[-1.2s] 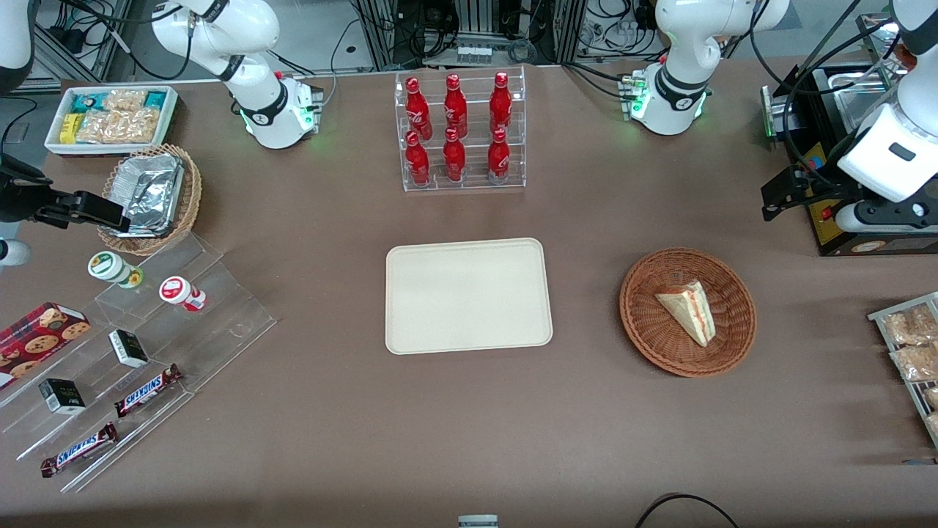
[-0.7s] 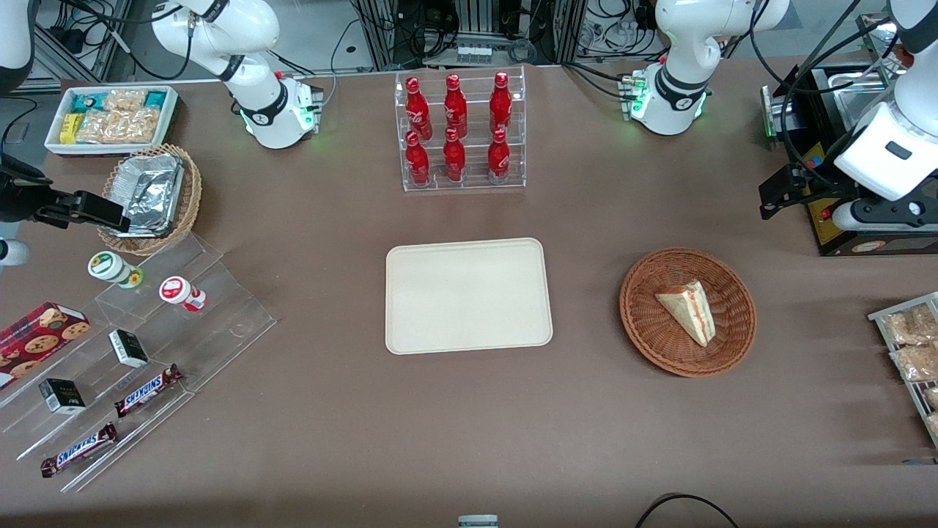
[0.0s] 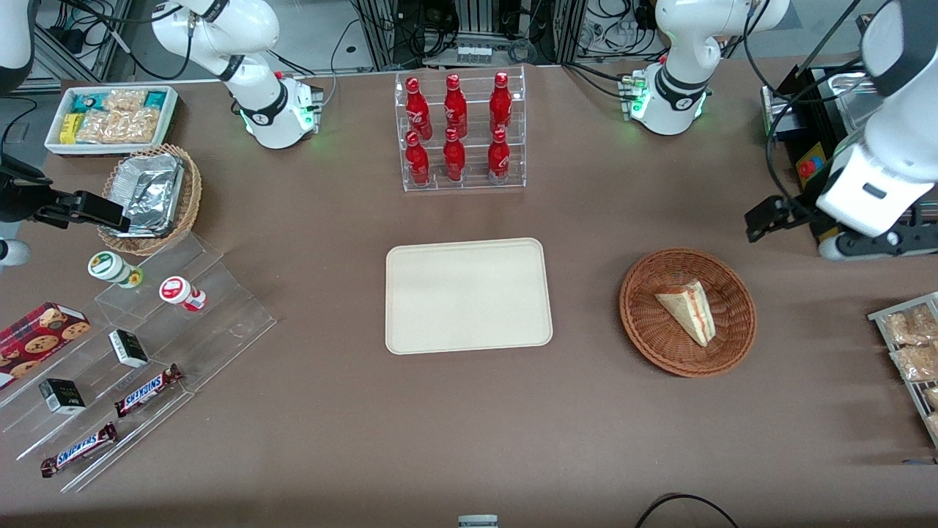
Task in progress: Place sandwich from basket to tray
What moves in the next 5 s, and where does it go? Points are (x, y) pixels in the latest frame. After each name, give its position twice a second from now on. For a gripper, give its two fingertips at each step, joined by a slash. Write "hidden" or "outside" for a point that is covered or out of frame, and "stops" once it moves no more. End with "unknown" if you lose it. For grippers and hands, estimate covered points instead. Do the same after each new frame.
triangular sandwich: (689, 311) (689, 311) (689, 311) (689, 311) (689, 311) (689, 311) (689, 311) (692, 310) (695, 309) (691, 308) (606, 303)
gripper: (751, 238)/(809, 232) (718, 269)/(766, 257) (704, 289)/(744, 271) (690, 294)/(726, 276) (685, 299)/(720, 282) (679, 299)/(714, 282) (675, 304)/(708, 287) (678, 303)/(699, 292) (691, 297)/(698, 294) (692, 288)/(699, 286) (602, 279)/(609, 278)

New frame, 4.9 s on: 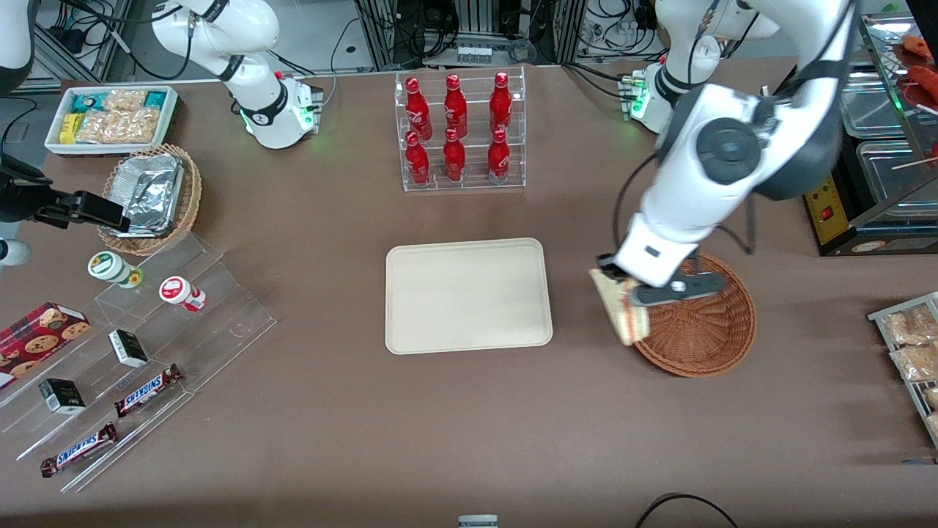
triangular sandwich: (621, 304) (543, 299) (500, 296) (479, 292) stops
gripper: (621, 281)/(629, 279) (535, 274)/(542, 274) (496, 274)/(502, 275) (477, 270)/(483, 271) (474, 272)/(480, 272) (473, 274)/(479, 274) (466, 275)/(483, 276) (452, 272)/(494, 274) (529, 269)/(579, 261) (645, 255)/(701, 248) (716, 238)/(774, 236)

